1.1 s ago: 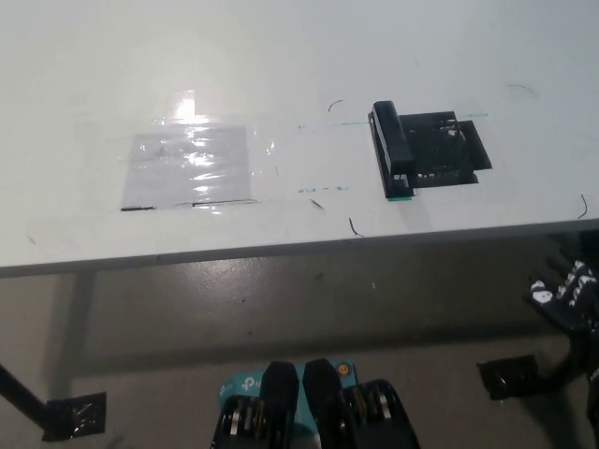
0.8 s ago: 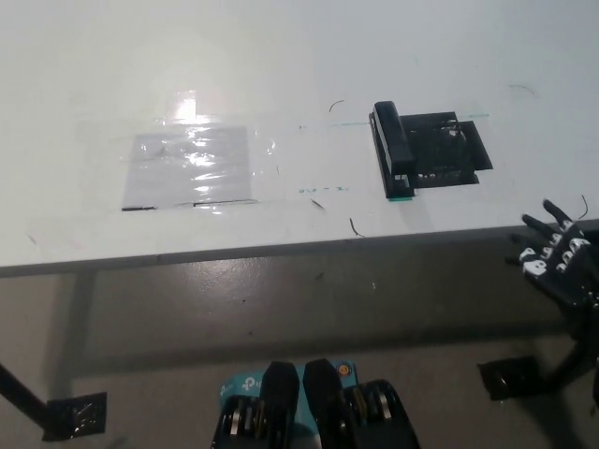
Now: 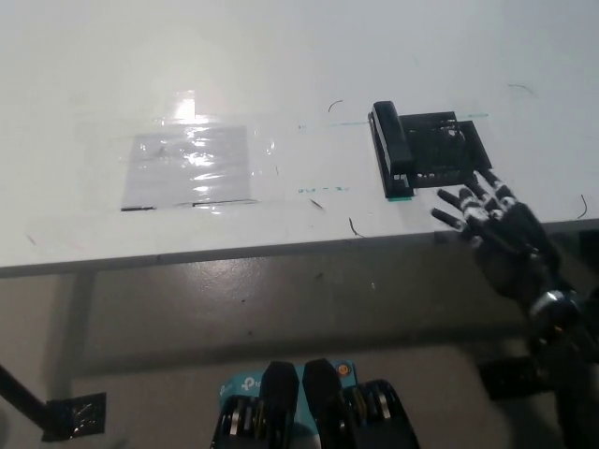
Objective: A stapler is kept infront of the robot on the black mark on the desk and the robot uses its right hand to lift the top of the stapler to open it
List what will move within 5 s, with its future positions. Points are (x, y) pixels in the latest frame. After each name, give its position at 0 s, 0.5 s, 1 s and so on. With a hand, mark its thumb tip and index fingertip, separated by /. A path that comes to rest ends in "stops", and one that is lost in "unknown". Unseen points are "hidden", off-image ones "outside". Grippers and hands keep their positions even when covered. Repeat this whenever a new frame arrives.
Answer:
black stapler: (392, 151) (392, 150) (388, 150) (386, 150) (385, 142) (384, 125) (383, 113) (385, 109) (385, 108) (387, 105) (395, 138)
right robot hand: (492, 215)/(480, 169) (429, 175)/(421, 162) (416, 183)/(409, 174) (412, 172)/(406, 162) (397, 107)/(393, 96) (386, 82)/(391, 71) (390, 63)/(399, 57) (393, 50)/(399, 42) (390, 47)/(399, 35) (393, 13)/(410, 2) (419, 103)/(435, 84)

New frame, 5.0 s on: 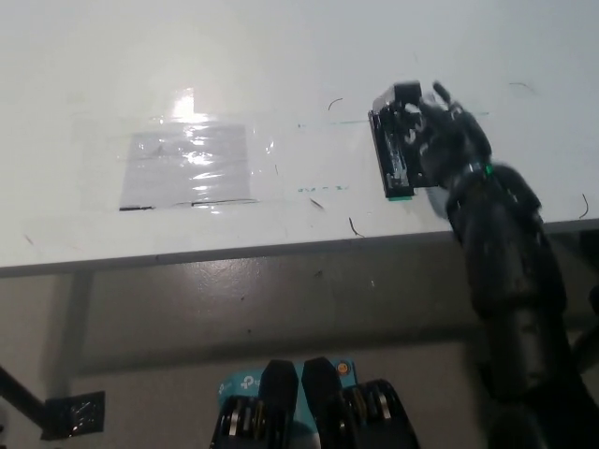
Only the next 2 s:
black stapler: (395, 138) (391, 149) stops
right robot hand: (419, 103)/(435, 84) (431, 117)/(437, 87) (470, 172)/(482, 142) (584, 258)/(590, 227) (593, 308)/(575, 280)

